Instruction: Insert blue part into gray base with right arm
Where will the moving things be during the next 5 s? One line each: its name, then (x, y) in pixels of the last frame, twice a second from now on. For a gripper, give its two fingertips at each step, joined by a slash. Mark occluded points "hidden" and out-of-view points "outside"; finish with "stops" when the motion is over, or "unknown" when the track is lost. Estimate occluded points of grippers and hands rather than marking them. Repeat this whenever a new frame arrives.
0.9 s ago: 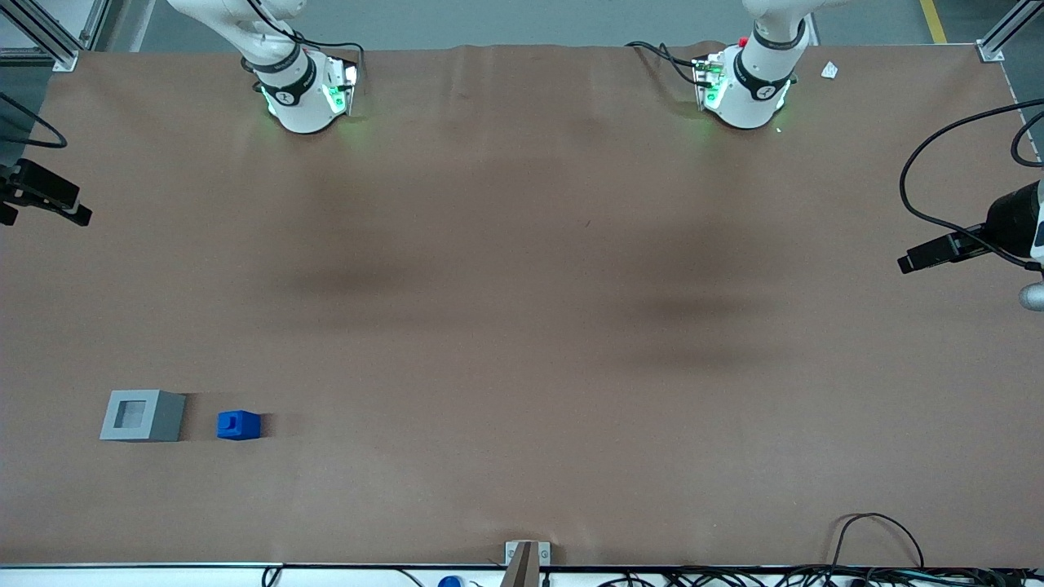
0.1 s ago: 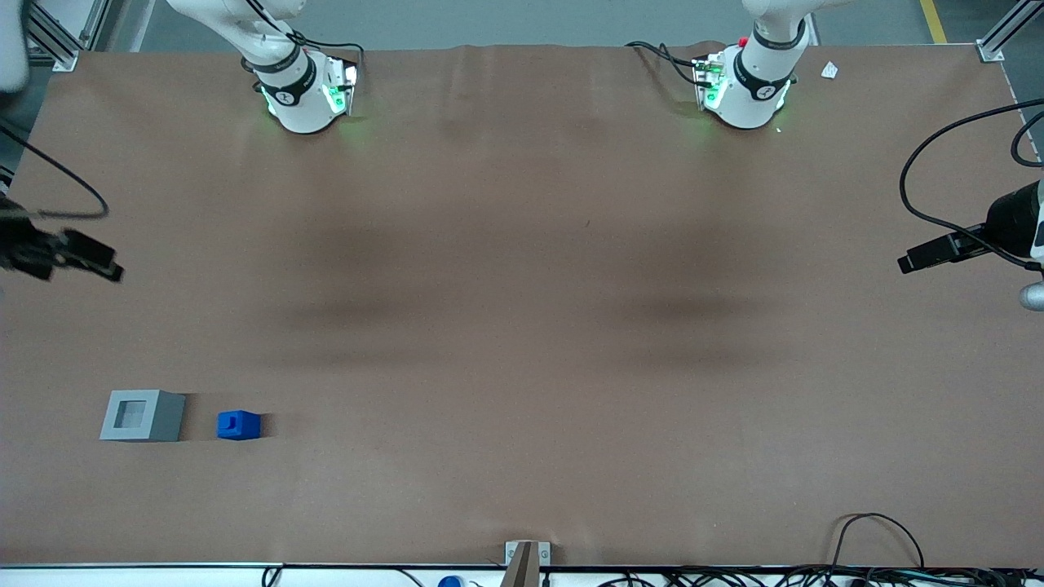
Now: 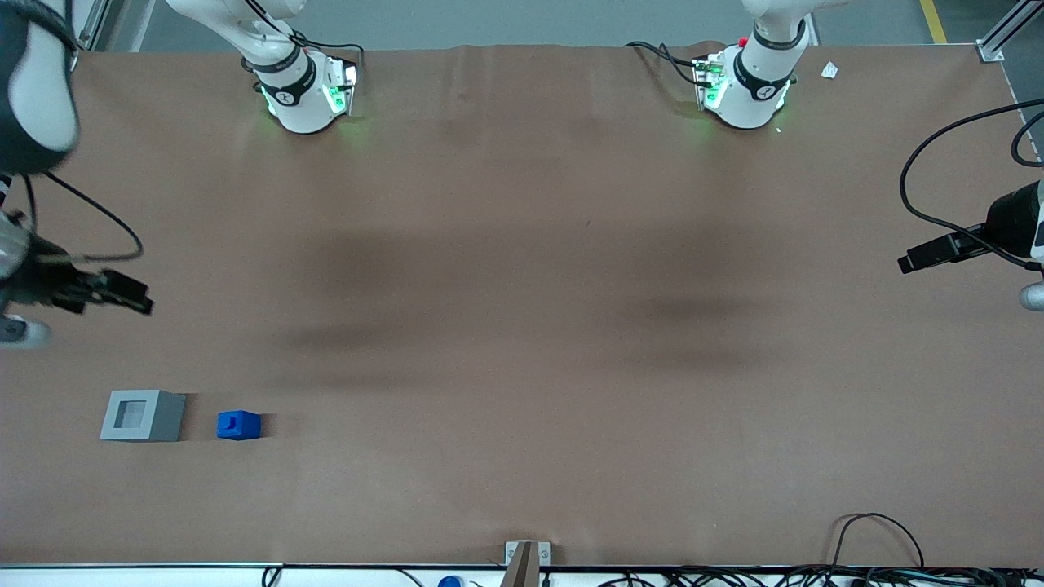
blue part: (238, 426) (238, 426) (238, 426) (237, 425) (201, 419) (164, 412) (117, 408) stops
gripper: (84, 306)/(146, 305) (156, 377)/(209, 378) (190, 409)/(238, 411) (210, 424)/(253, 426) (219, 428)/(244, 429) (149, 418)/(176, 418) (87, 413)/(115, 412) (90, 419)/(117, 418) (93, 420)/(120, 420) (95, 418)/(121, 417) (89, 419)/(129, 418)

